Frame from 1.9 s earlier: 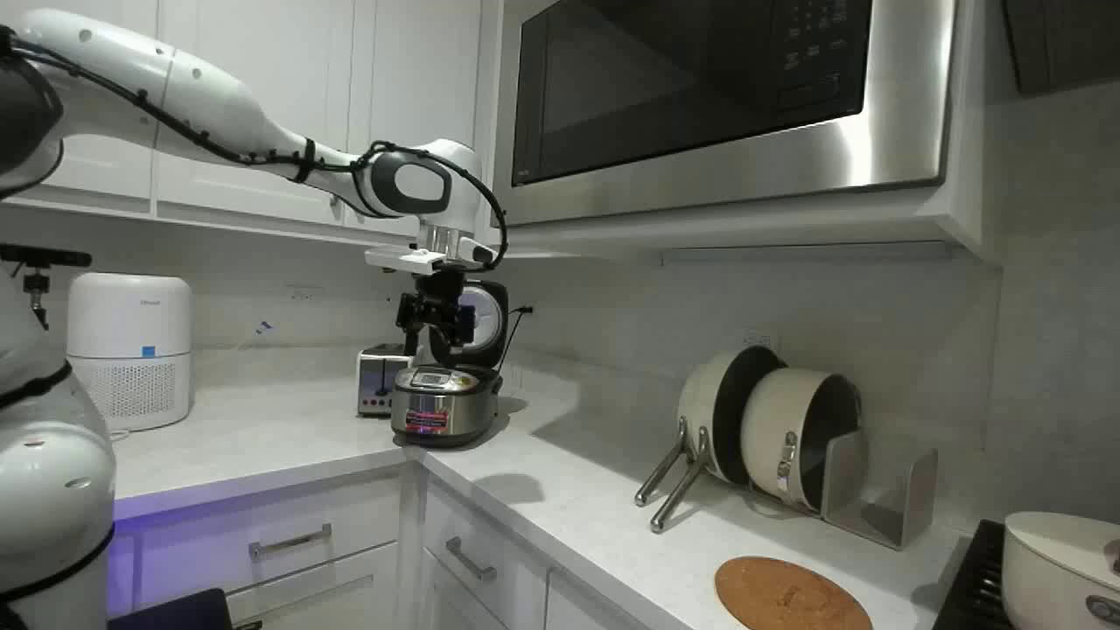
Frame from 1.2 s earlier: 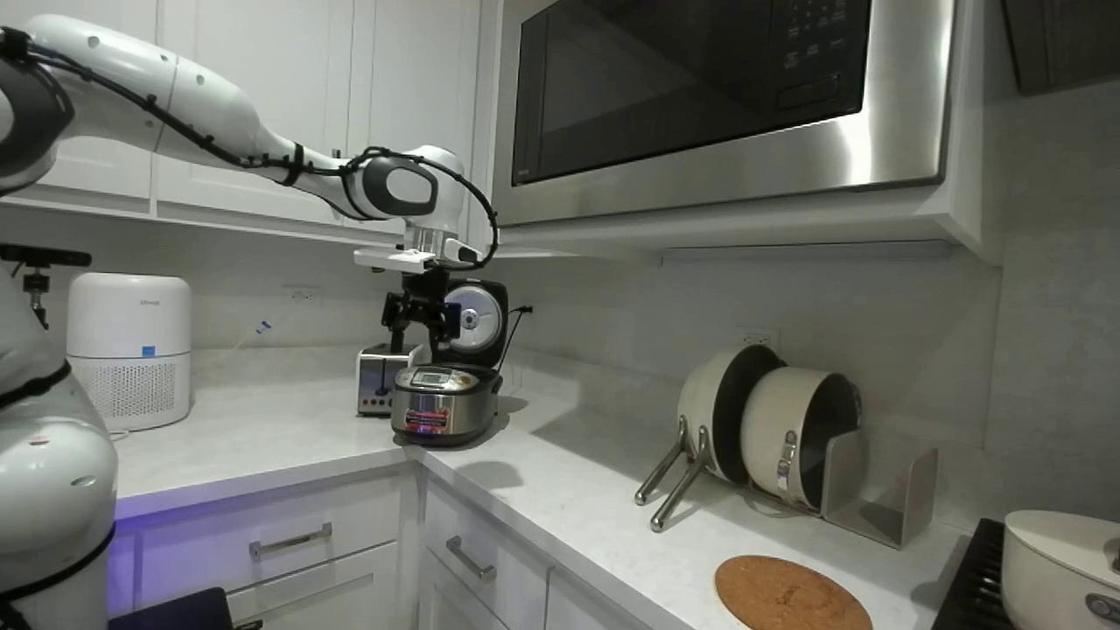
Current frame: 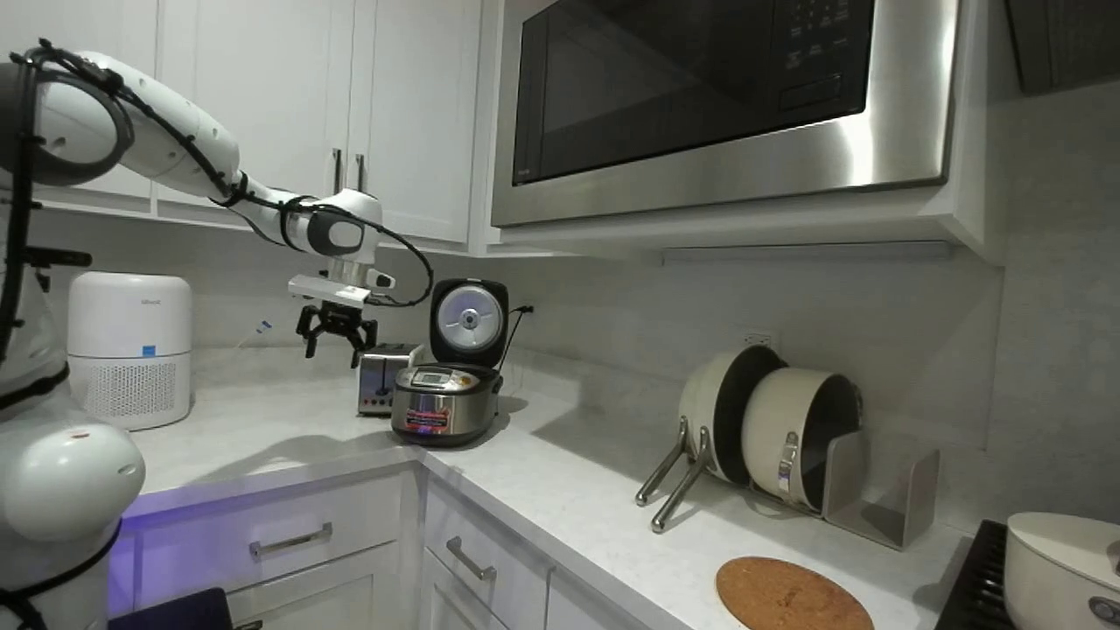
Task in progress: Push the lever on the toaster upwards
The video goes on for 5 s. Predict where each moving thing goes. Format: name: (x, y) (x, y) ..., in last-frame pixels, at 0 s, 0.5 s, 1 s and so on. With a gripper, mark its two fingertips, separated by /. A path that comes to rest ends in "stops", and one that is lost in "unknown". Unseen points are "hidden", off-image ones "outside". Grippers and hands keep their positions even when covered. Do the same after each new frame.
gripper: (354, 367)/(313, 358) (339, 373)/(299, 365) (332, 374)/(292, 372) (332, 382)/(293, 382) (332, 382)/(293, 382) (343, 395)/(304, 397) (347, 395)/(327, 397) (346, 396)/(346, 396) (348, 404)/(348, 404) (358, 402)/(357, 402) (361, 405)/(360, 405)

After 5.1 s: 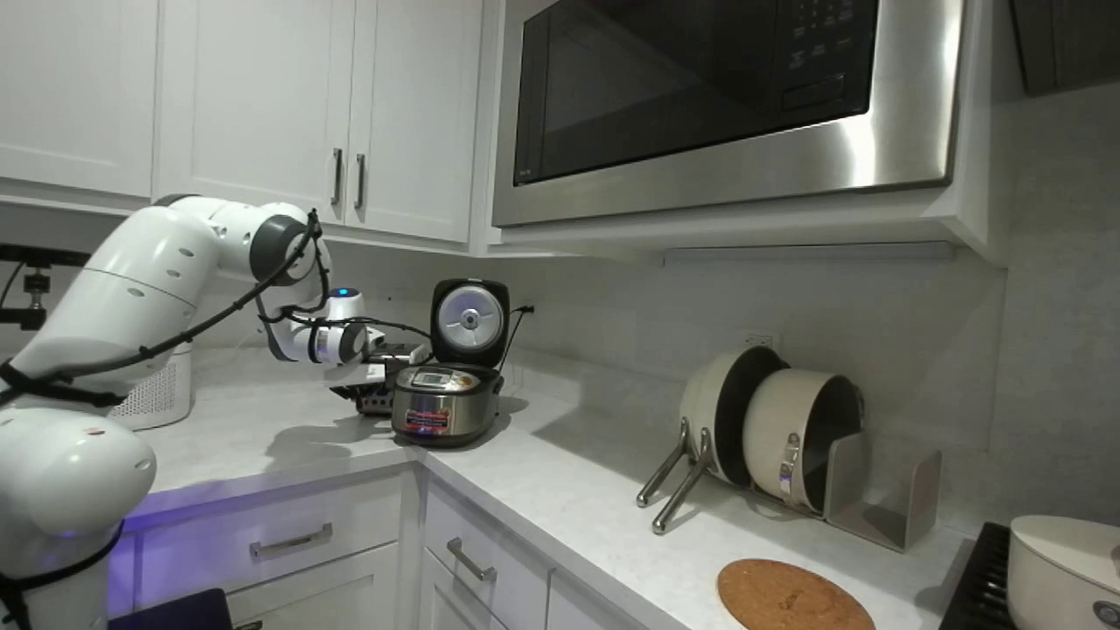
toaster lever: (380, 390) (380, 390) (380, 387) (380, 378) (381, 367) stops
gripper: (361, 406)/(360, 406) (361, 404)/(361, 404) (366, 404)/(366, 404) (367, 403)/(366, 403) (363, 405)/(363, 405) (353, 399)/(353, 400) (340, 389)/(339, 389) (329, 374)/(329, 374) (307, 360)/(292, 355) (307, 352)/(273, 341) (316, 349)/(284, 338)

